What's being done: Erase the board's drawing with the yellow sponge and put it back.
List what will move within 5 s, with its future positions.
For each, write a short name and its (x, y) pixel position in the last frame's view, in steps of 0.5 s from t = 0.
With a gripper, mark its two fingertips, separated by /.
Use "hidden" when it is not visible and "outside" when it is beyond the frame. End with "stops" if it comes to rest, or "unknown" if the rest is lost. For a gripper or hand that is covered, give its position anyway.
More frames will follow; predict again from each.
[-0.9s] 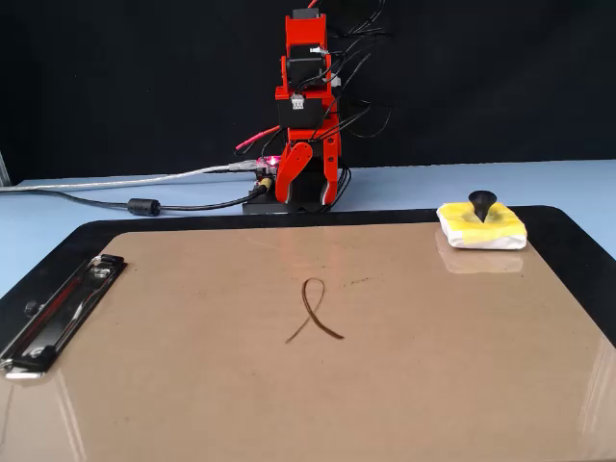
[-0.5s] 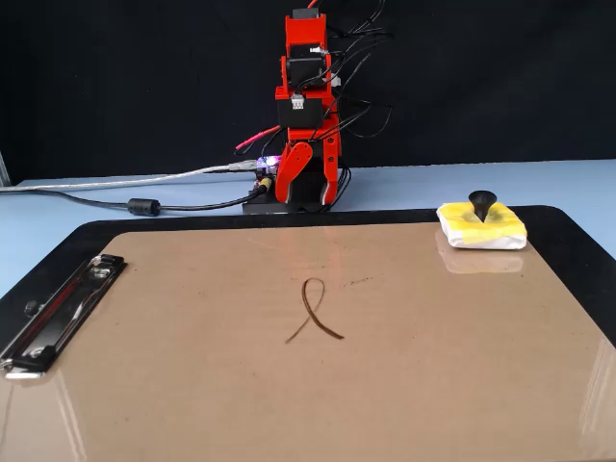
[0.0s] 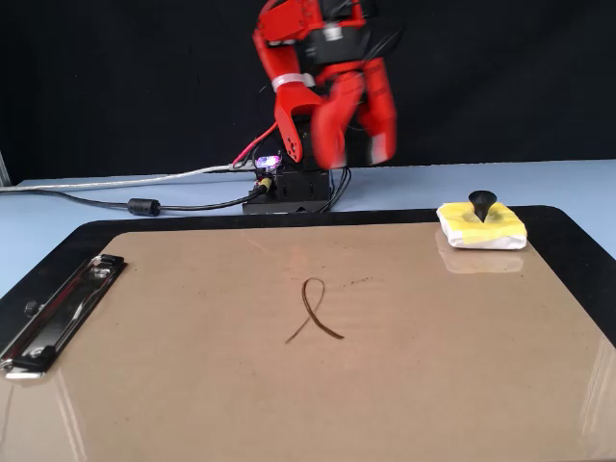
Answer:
yellow sponge with black knob: (482, 224) (482, 224) (482, 224) (483, 225) (482, 227) (381, 171) (317, 246) (313, 255) (310, 263) (307, 271) (308, 277)
red robot gripper: (333, 167)/(381, 161) (464, 174)/(486, 156) (463, 208)/(490, 188) (473, 223)/(494, 203) (482, 226)/(498, 207) (369, 169)/(401, 161) (297, 245)/(332, 244) (293, 252)/(329, 252) (289, 260)/(326, 259) (285, 267)/(323, 267) (286, 274)/(324, 273)

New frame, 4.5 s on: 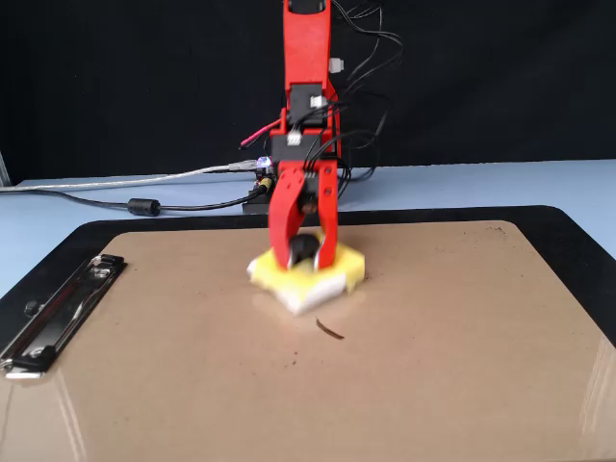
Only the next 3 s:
yellow sponge with black knob: (307, 271) (308, 277) (310, 282) (307, 267) (295, 280) (447, 212) (506, 226)
red robot gripper: (285, 267)/(323, 267) (286, 274)/(324, 273) (288, 281)/(324, 280) (286, 267)/(319, 266) (274, 279)/(307, 280) (443, 215)/(468, 202) (498, 227)/(524, 205)

